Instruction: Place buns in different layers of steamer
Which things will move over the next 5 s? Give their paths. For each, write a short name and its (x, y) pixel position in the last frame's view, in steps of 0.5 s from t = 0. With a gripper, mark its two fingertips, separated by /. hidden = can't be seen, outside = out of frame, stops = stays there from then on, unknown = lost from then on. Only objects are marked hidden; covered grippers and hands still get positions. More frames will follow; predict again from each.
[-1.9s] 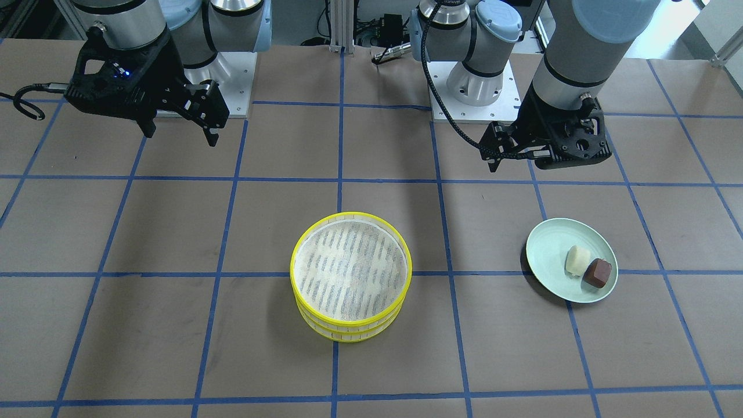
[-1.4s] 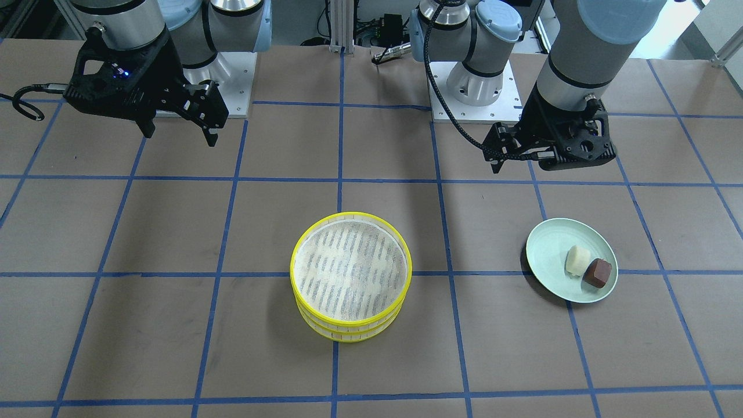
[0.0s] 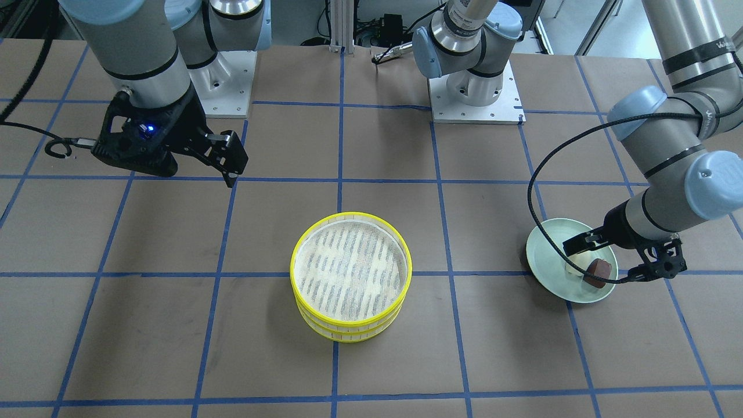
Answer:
yellow-rimmed steamer layer: (351, 273) (351, 273) (351, 273) (351, 273) (351, 270) (351, 268) (336, 257) (287, 229) (245, 211) (205, 196) (199, 193)
white bun: (576, 260) hidden hidden hidden hidden hidden (571, 243) (522, 240) (462, 253) (401, 270) (379, 281)
robot's left gripper: (605, 241)/(567, 252) (597, 251)/(560, 262) (596, 255)/(559, 266) (591, 256)/(563, 264) (586, 255)/(582, 256) (597, 243)/(593, 245) (579, 234)/(576, 235) (525, 231)/(522, 232) (454, 237)/(451, 238) (396, 267)/(393, 268) (368, 286)/(365, 287)
robot's right gripper: (231, 182)/(176, 170) (230, 190)/(175, 178) (265, 218)/(215, 202) (311, 262)/(266, 249) (315, 267)/(274, 257) (301, 264)/(290, 262) (290, 240)/(285, 239) (231, 214)/(227, 213) (157, 194)/(152, 193) (135, 182)/(130, 182) (134, 181)/(129, 180)

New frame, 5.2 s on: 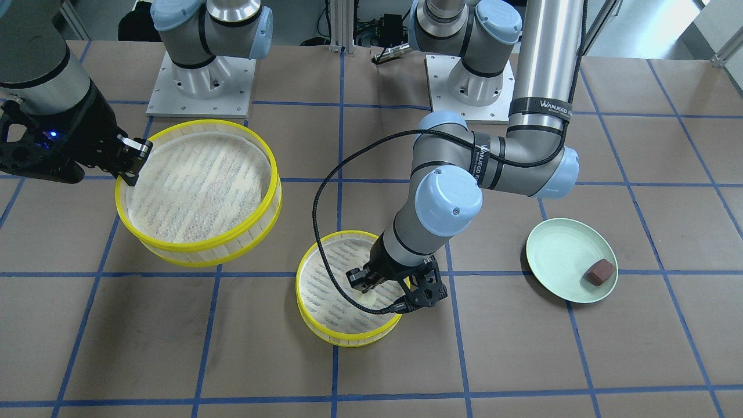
yellow-rimmed steamer layer: (199, 193) (223, 212) (248, 230) (286, 253) (340, 277) (347, 277) (354, 276) stops
white bun: (374, 284) (361, 291) (348, 297) (339, 302) hidden hidden hidden hidden hidden hidden hidden
robot's left gripper: (366, 286)/(363, 288) (382, 271)/(349, 285) (449, 262)/(404, 273) (532, 259)/(485, 266) (605, 244)/(558, 245) (623, 245)/(577, 242) (625, 265)/(581, 257) (617, 275)/(575, 266) (612, 276)/(575, 266) (602, 270)/(595, 268) (615, 264)/(610, 263)
robot's right gripper: (134, 181)/(129, 180) (135, 181)/(130, 180) (157, 195)/(152, 194) (224, 239)/(219, 238) (286, 264)/(282, 263) (295, 264)/(291, 263) (295, 264)/(291, 263) (296, 264)/(292, 264) (297, 269)/(293, 268) (300, 266)/(296, 265) (301, 263)/(297, 262)

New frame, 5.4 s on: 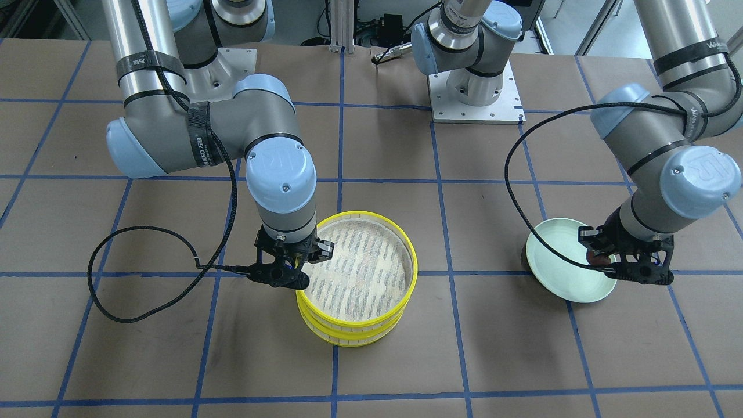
brown bun: (599, 255) (567, 246) (532, 230) (529, 225) (526, 220) (523, 215) (518, 215) (512, 215) (493, 219) (446, 233) (408, 247)
robot's left gripper: (600, 254)/(596, 253) (570, 243)/(565, 243) (532, 227)/(527, 227) (522, 218)/(517, 218) (525, 213)/(521, 213) (526, 210)/(521, 210) (526, 208)/(521, 209) (523, 208)/(519, 208) (501, 210)/(497, 210) (449, 226)/(445, 226) (386, 267)/(382, 267)
robot's right gripper: (299, 262)/(295, 261) (299, 263)/(295, 262) (296, 262)/(291, 261) (296, 262)/(292, 261) (297, 263)/(293, 262) (297, 264)/(293, 263) (297, 264)/(293, 263) (303, 265)/(287, 262) (304, 263)/(270, 256) (241, 206)/(193, 198) (184, 157)/(126, 147)

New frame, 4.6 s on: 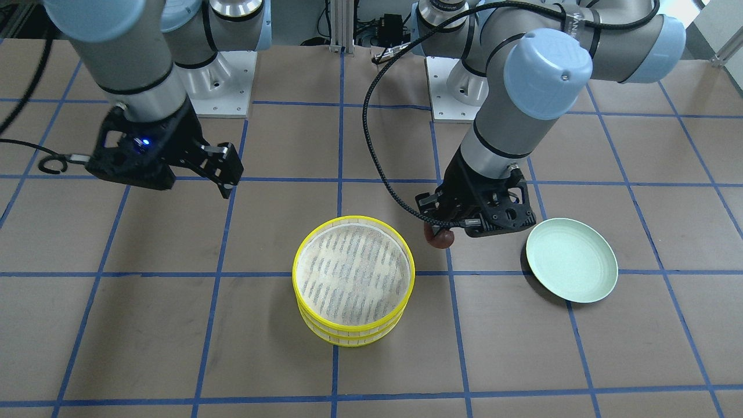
brown bun: (439, 235) (403, 249) (366, 264) (343, 274) (354, 275) (361, 275) stops
robot's left gripper: (441, 230)/(437, 231) (380, 271)/(376, 271) (351, 273)/(347, 273) (368, 262)/(336, 266) (394, 245)/(347, 253) (475, 206)/(425, 216) (533, 174)/(482, 187) (524, 171)/(472, 179) (514, 170)/(463, 176) stops
robot's right gripper: (228, 196)/(177, 187) (183, 156)/(125, 146) (181, 154)/(123, 144) (182, 156)/(124, 146) (183, 157)/(125, 148) (192, 168)/(136, 159) (203, 188)/(149, 177) (207, 192)/(153, 180) (198, 185)/(142, 173) stops

